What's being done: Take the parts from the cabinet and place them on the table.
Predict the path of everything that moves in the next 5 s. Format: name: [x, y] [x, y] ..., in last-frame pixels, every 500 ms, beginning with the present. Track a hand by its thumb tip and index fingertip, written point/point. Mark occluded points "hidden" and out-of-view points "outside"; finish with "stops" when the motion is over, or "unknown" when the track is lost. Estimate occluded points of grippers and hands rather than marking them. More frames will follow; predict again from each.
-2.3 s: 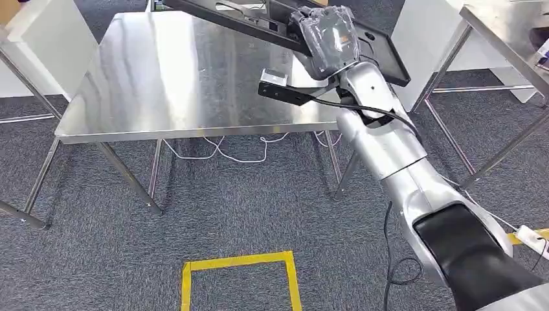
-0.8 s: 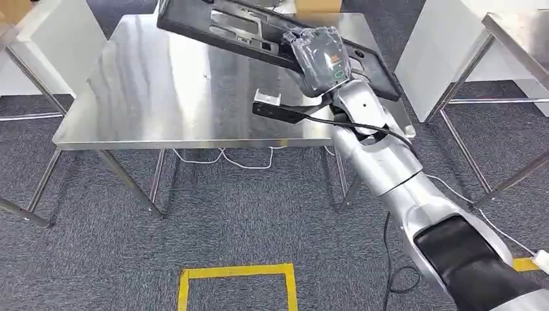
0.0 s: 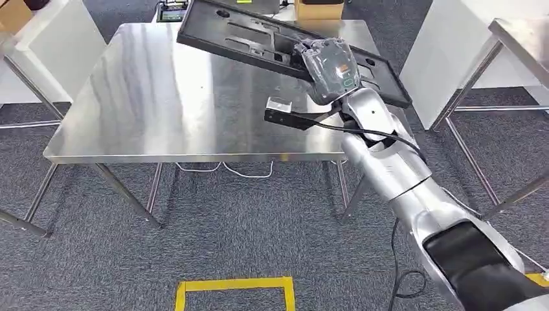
black plastic license plate holder: [293, 51] [299, 60] [298, 62] [297, 66] [293, 70] [291, 81] [290, 92] [290, 122] [288, 138] [285, 149] [285, 149]
right robot hand: [299, 68]/[293, 53] [303, 76]/[297, 62] [302, 79]/[296, 64] [299, 82]/[293, 67] [294, 84]/[288, 69] [290, 94]/[284, 80] [286, 104]/[280, 91] [283, 133]/[277, 119] [281, 156]/[275, 131] [280, 176]/[274, 138] [273, 169]/[270, 124]

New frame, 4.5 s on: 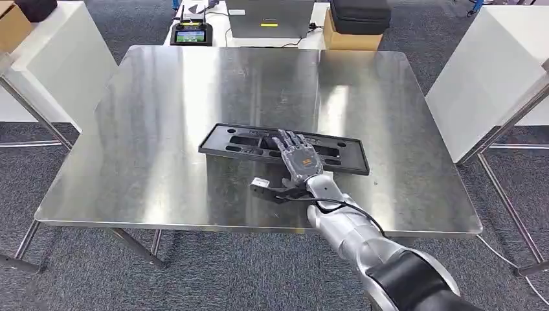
black plastic license plate holder: [285, 149] [285, 149] [285, 149] [285, 149] [287, 147] [277, 135] [276, 117] [275, 101] [274, 87] [274, 73] [278, 55]
right robot hand: [280, 176]/[274, 138] [273, 169]/[270, 124] [283, 177]/[321, 129] [303, 189]/[378, 139] [271, 223]/[311, 161] [256, 232]/[286, 167] [254, 233]/[282, 167] outside outside outside outside

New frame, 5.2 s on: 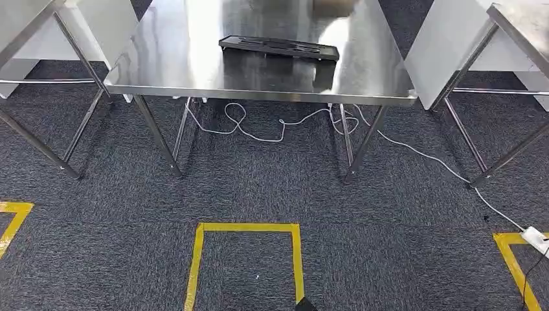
black plastic license plate holder: [280, 47] [275, 38] [279, 25] [269, 20] [272, 16] [268, 15] [270, 15] [285, 14] [308, 12] [340, 15] [381, 21]

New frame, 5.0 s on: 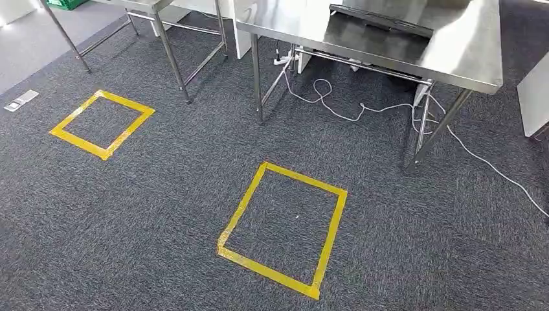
black plastic license plate holder: [381, 21] [433, 33] [467, 40] [515, 53] [544, 61] hidden hidden hidden hidden hidden hidden

